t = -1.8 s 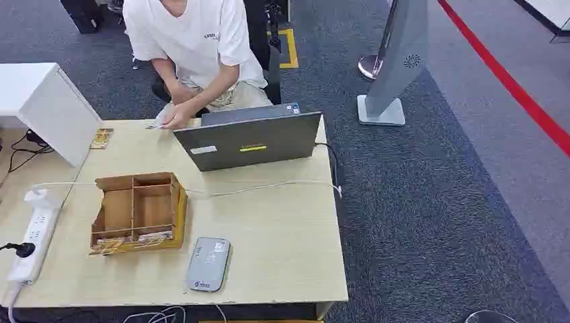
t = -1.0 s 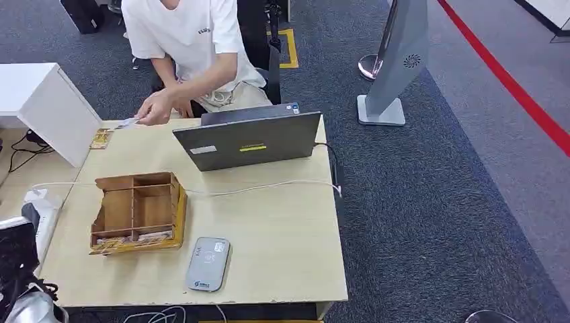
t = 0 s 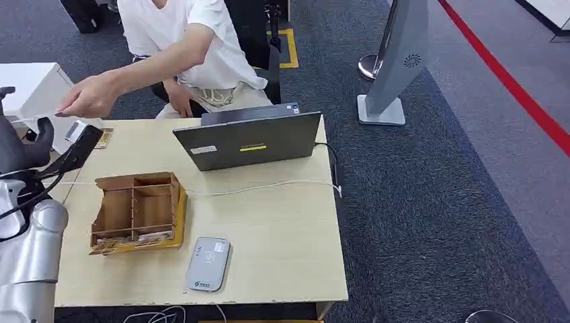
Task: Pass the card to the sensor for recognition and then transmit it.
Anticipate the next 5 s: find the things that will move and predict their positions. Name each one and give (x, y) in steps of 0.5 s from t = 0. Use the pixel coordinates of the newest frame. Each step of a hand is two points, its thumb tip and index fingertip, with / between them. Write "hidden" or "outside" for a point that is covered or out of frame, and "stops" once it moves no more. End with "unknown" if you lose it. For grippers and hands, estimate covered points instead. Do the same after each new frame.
white ID card: (41, 117) (49, 79) (61, 79) (95, 140) (129, 201) (150, 244) (155, 257) (176, 259) (177, 252) (172, 251) (179, 260)
robot hand: (45, 120)/(13, 90) (45, 83)/(38, 73) (64, 81)/(61, 71) (96, 144)/(92, 136) (128, 207)/(124, 200) (148, 251)/(144, 244) (155, 262)/(152, 255) (179, 264)/(177, 256) (178, 257)/(175, 249) (174, 254)/(170, 247) (182, 261)/(179, 253)
human hand on the right: (58, 110)/(56, 115) (55, 68)/(52, 80) (219, 85)/(216, 96) (238, 96)/(245, 103) (257, 107)/(274, 109) (269, 114)/(292, 112) stops

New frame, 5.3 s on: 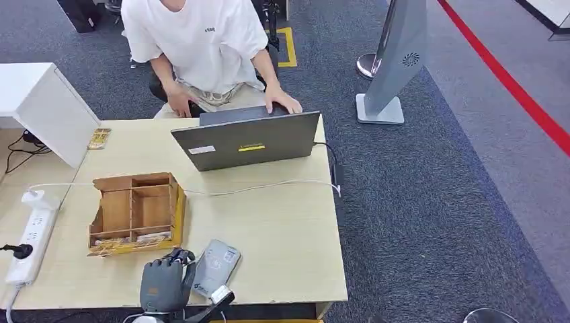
white ID card: (193, 262) (203, 263) (200, 259) (203, 255) (210, 263) (217, 272) (211, 261) (132, 164) (3, 47) hidden hidden
robot hand: (192, 265)/(191, 256) (202, 267)/(201, 258) (202, 262)/(200, 254) (206, 259)/(205, 250) (212, 268)/(211, 259) (218, 277)/(216, 268) (211, 268)/(209, 259) (134, 171)/(131, 161) (4, 54)/(0, 43) outside outside
human hand on the left: (200, 101)/(191, 116) (205, 104)/(198, 118) (208, 111)/(201, 121) (211, 111)/(204, 121) (207, 111)/(200, 121) (203, 111)/(196, 120) (189, 113)/(183, 122) (142, 124)/(142, 135) (119, 123)/(118, 136) (21, 69)/(31, 92) (0, 59)/(0, 69)

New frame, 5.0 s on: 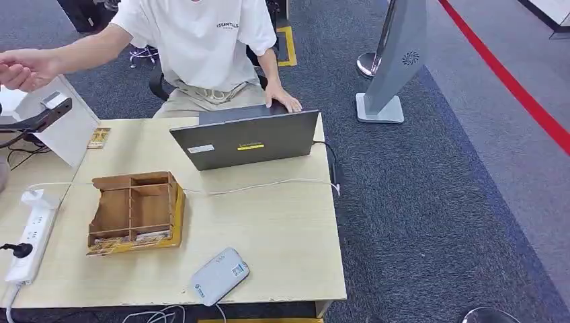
robot hand: outside outside outside (115, 209)/(97, 166) (133, 234)/(129, 183) (138, 249)/(144, 196) (144, 259)/(155, 209) (147, 262)/(158, 213) (149, 262)/(159, 215) (151, 261)/(161, 213) (154, 259)/(163, 212)
human hand on the left: (0, 59)/(0, 69) (53, 86)/(52, 94) (106, 112)/(105, 119) (148, 134)/(147, 139) stops

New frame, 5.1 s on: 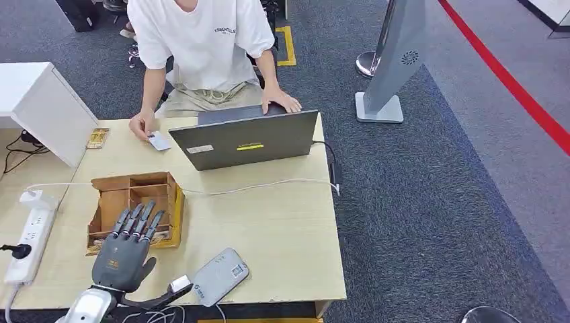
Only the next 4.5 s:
yellow printed card: (147, 242) (147, 242) (147, 242) (147, 242) (148, 241) (155, 230) (166, 196) (153, 146) (96, 58) (103, 125)
robot hand: (154, 259)/(163, 211) (151, 254)/(157, 220) (147, 250)/(150, 229) (145, 246)/(146, 236) (146, 245)/(147, 235) (150, 236)/(151, 227) (157, 206)/(161, 197) (143, 156)/(145, 147) (94, 64)/(93, 52) (87, 98)/(74, 38)
human hand on the left: (148, 133)/(148, 139) (148, 133)/(148, 139) (148, 133)/(147, 139) (147, 133)/(146, 139) (144, 131)/(144, 139) (147, 129)/(146, 137) (148, 126)/(149, 135) (137, 109)/(138, 120) (101, 54)/(96, 62) (110, 120)/(103, 125)

